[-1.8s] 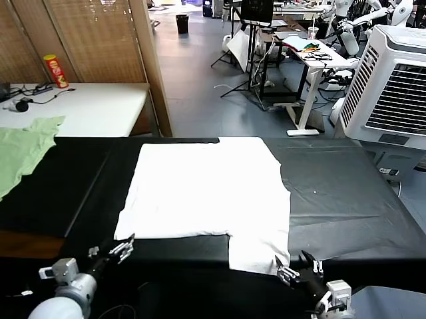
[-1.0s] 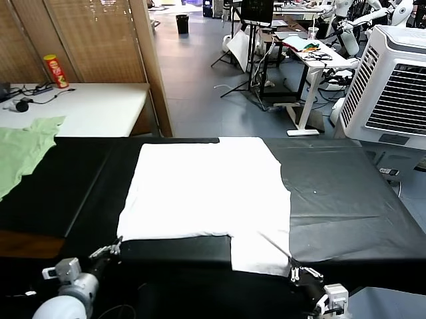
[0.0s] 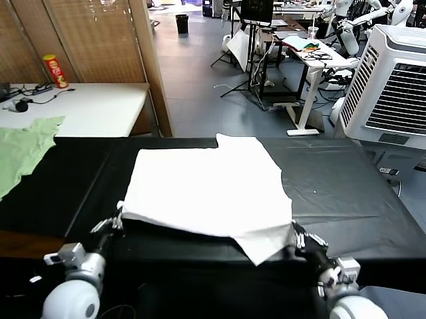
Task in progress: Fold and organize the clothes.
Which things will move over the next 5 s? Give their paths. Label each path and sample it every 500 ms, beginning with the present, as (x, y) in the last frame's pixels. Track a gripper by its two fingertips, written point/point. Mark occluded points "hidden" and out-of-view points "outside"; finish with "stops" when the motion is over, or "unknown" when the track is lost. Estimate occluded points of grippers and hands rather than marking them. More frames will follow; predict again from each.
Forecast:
white T-shirt: (215, 192) (212, 184) (212, 183) (212, 182) (212, 181) (211, 190) (211, 199) (211, 206) stops
robot's left gripper: (121, 208)/(123, 208) (126, 194)/(129, 194) (123, 193)/(125, 192) (115, 196)/(134, 193) (114, 210)/(136, 206) (124, 216)/(126, 215) (117, 227)/(119, 227) (99, 243)/(120, 243) (93, 213)/(120, 211) (107, 170)/(130, 167) (122, 162)/(143, 159)
robot's right gripper: (290, 213)/(288, 213) (284, 192)/(282, 192) (279, 182)/(277, 182) (294, 193)/(273, 196) (285, 205)/(275, 207) (292, 214)/(290, 215) (300, 241)/(297, 241) (312, 247)/(285, 252) (313, 200)/(286, 204) (302, 159)/(279, 161) (285, 149)/(265, 151)

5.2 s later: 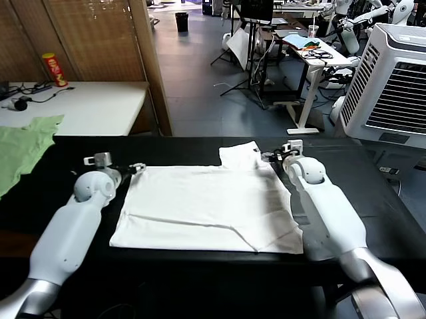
white T-shirt: (211, 206) (211, 206) (211, 205) (209, 204) (209, 212) (210, 217) (210, 217) (210, 217) (210, 217) (209, 214) (208, 209)
robot's left gripper: (125, 166)/(145, 162) (130, 169)/(143, 166) (137, 166)/(138, 166) (128, 164)/(130, 164) (121, 183)/(123, 183) (123, 212)/(125, 212) (119, 216)/(126, 216) (109, 198)/(133, 195) (118, 200)/(139, 195) (130, 193)/(132, 193) (127, 183)/(135, 183)
robot's right gripper: (280, 149)/(260, 150) (271, 156)/(257, 157) (266, 154)/(265, 154) (274, 147)/(273, 147) (283, 176)/(281, 176) (284, 203)/(282, 204) (296, 200)/(280, 203) (307, 181)/(283, 183) (294, 181)/(274, 181) (282, 178)/(280, 178) (282, 174)/(275, 174)

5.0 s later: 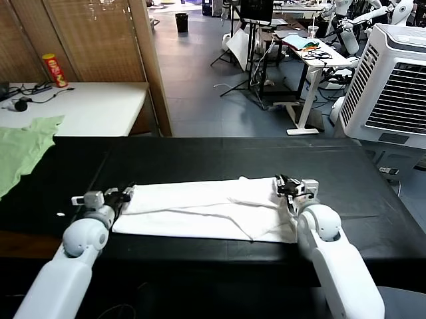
white T-shirt: (208, 209) (208, 209) (208, 209) (203, 209) (178, 209) (162, 209) (184, 209) (192, 209) (199, 209) stops
robot's left gripper: (127, 183)/(135, 183) (111, 188)/(133, 184) (117, 209)/(138, 205) (132, 211)/(135, 211) (103, 208)/(105, 208) (90, 199)/(93, 199) (180, 200)/(182, 201) (221, 200)/(224, 200) (229, 204)/(246, 207) (170, 190)/(194, 193) (138, 201)/(162, 201)
robot's right gripper: (282, 174)/(275, 174) (297, 187)/(274, 189) (296, 192)/(272, 195) (294, 190)/(269, 193) (300, 194)/(275, 197) (306, 199)/(280, 200) (321, 208)/(294, 209) (320, 210)/(293, 211) (305, 203)/(279, 206) (259, 189)/(237, 198) (259, 184)/(236, 191)

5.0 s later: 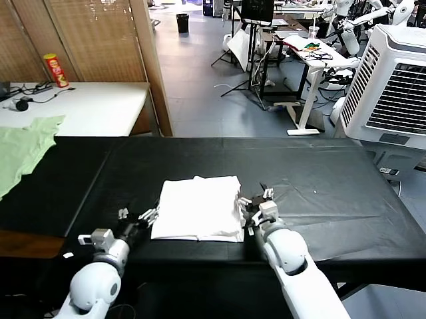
white T-shirt: (199, 209) (199, 209) (193, 207) (161, 195) (128, 183) (122, 198) (169, 209) (169, 209) (173, 207) (192, 198) (196, 196)
robot's left gripper: (138, 201)/(162, 201) (150, 207)/(168, 202) (166, 205)/(170, 203) (142, 196)/(144, 196) (76, 165)/(79, 165) (139, 184)/(142, 184) (182, 191)/(205, 200) (161, 194)/(187, 203) (154, 201)/(180, 209) (151, 204)/(176, 211) (145, 207)/(171, 212)
robot's right gripper: (259, 184)/(236, 191) (265, 183)/(240, 187) (268, 185)/(244, 189) (280, 188)/(254, 192) (281, 189)/(255, 193) (280, 196)/(254, 201) (256, 207)/(232, 211) (232, 205)/(212, 202) (216, 200)/(206, 196) (223, 183)/(222, 183) (258, 168)/(242, 174)

